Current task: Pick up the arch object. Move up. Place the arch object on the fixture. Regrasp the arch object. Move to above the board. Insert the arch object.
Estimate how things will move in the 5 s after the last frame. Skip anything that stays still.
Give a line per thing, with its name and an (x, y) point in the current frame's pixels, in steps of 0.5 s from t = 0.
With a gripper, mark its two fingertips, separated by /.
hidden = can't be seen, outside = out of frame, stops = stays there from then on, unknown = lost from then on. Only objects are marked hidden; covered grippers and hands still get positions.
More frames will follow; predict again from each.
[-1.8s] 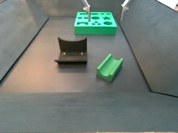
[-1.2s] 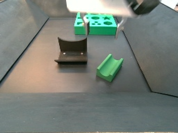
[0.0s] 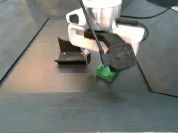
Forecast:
green arch block: (110, 68) (110, 68) (109, 68) (108, 67) (107, 68) (107, 68) (108, 59) (110, 45) (111, 32) (105, 18) (94, 8)
gripper: (89, 63)/(111, 70) (92, 65)/(113, 73) (95, 69)/(116, 76) (100, 72)/(109, 75) (99, 73)/(108, 76) (99, 73)/(109, 76) (100, 64)/(110, 68) (100, 54)/(111, 57) (102, 39)/(114, 43) (97, 26)/(110, 28) (85, 13)/(96, 14)

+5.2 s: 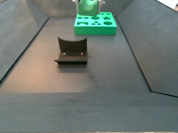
green arch block: (89, 5) (79, 4) (75, 7) (71, 9) (72, 21) (73, 34) hidden hidden (71, 47) stops
gripper: (82, 12)/(93, 13) (74, 12)/(85, 12) (66, 17)/(78, 18) (65, 17)/(76, 17) (67, 27)/(78, 27) (68, 43)/(78, 42) (67, 54)/(76, 54) (61, 52)/(81, 52) (58, 40)/(80, 41) (56, 25)/(79, 25) (58, 4)/(81, 3)

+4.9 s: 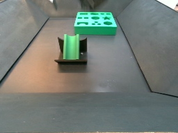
green arch block: (71, 47) (71, 47) (71, 47) (71, 47) (71, 47) (71, 47) (71, 47) (71, 47) (71, 47) (72, 47) (72, 39)
gripper: (57, 7)/(81, 6) (58, 4)/(81, 3) (58, 6)/(81, 4) (58, 5)/(82, 4) (58, 4)/(83, 3) (57, 3)/(83, 2) (61, 18)/(84, 16) (63, 34)/(84, 33) (63, 45)/(83, 43) (63, 45)/(83, 44) (68, 37)/(78, 36)

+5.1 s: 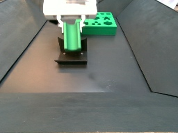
green arch block: (72, 37) (72, 18) (71, 4) hidden hidden hidden hidden hidden hidden (80, 5) (81, 8)
gripper: (68, 33)/(78, 33) (67, 14)/(78, 15) outside outside outside outside outside outside outside (76, 1)/(83, 1) (77, 6)/(84, 6)

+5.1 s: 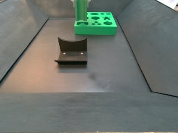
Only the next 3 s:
green arch block: (81, 9) (83, 12) (83, 13) (83, 13) (82, 14) (83, 17) (83, 19)
gripper: (77, 7)/(84, 7) (79, 10)/(86, 10) (79, 10)/(86, 10) (79, 10)/(86, 10) (78, 11)/(85, 11) (79, 11)/(86, 11) (79, 15)/(86, 15)

